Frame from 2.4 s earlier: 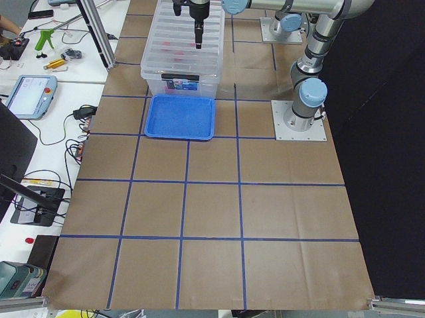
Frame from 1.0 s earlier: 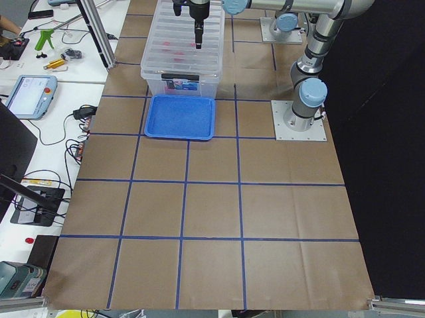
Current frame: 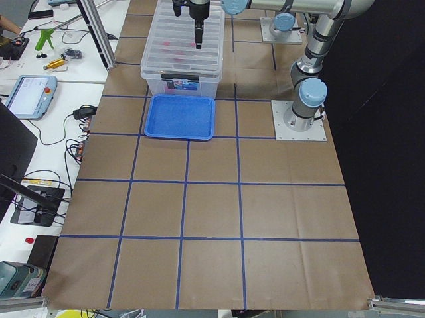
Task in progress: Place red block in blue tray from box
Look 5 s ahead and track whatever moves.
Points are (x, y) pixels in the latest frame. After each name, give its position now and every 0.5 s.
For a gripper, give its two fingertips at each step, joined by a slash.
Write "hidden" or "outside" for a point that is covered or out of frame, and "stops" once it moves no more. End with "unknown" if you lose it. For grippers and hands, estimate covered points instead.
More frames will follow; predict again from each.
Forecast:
clear plastic box lid: (186, 32) (186, 29) (187, 26) (188, 20) (189, 15) (189, 11) stops
black two-finger gripper: (199, 48)/(199, 41) (198, 49)/(200, 41) (197, 50)/(201, 42) (192, 51)/(202, 46) (187, 52)/(204, 50) (182, 54)/(204, 54) (178, 57)/(200, 57) (176, 63)/(196, 65) (175, 70)/(192, 72) (175, 75)/(191, 77) (176, 80)/(189, 82)

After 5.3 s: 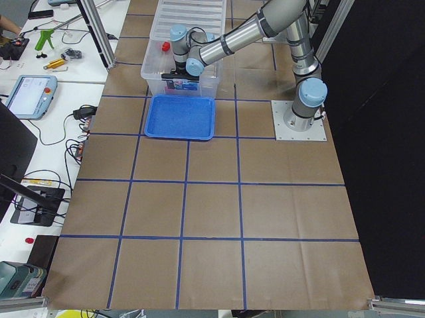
clear plastic box lid: (189, 11) (189, 11) (189, 11) (189, 11) (189, 11) (189, 11) (189, 11) (189, 12) (188, 16) (188, 19) (187, 21)
red block: hidden hidden (179, 58) (179, 72) (179, 89) (181, 110) (180, 117) stops
black two-finger gripper: (176, 83)/(188, 85) (176, 71)/(185, 71) (175, 58)/(183, 58) (175, 73)/(183, 73) (175, 90)/(183, 90) (178, 112)/(185, 112) (177, 118)/(184, 118) (177, 109)/(187, 109) (178, 88)/(193, 88) (179, 67)/(198, 67) (182, 54)/(202, 51)

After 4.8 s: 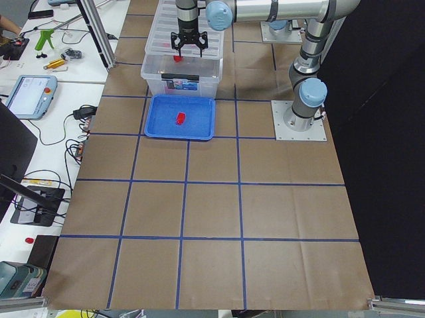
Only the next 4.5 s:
clear plastic box lid: (187, 21) (187, 21) (187, 23) (186, 26) (186, 29) (185, 33) stops
black two-finger gripper: (179, 56)/(201, 56) (185, 52)/(204, 46) (189, 50)/(203, 42) (192, 50)/(200, 41) stops

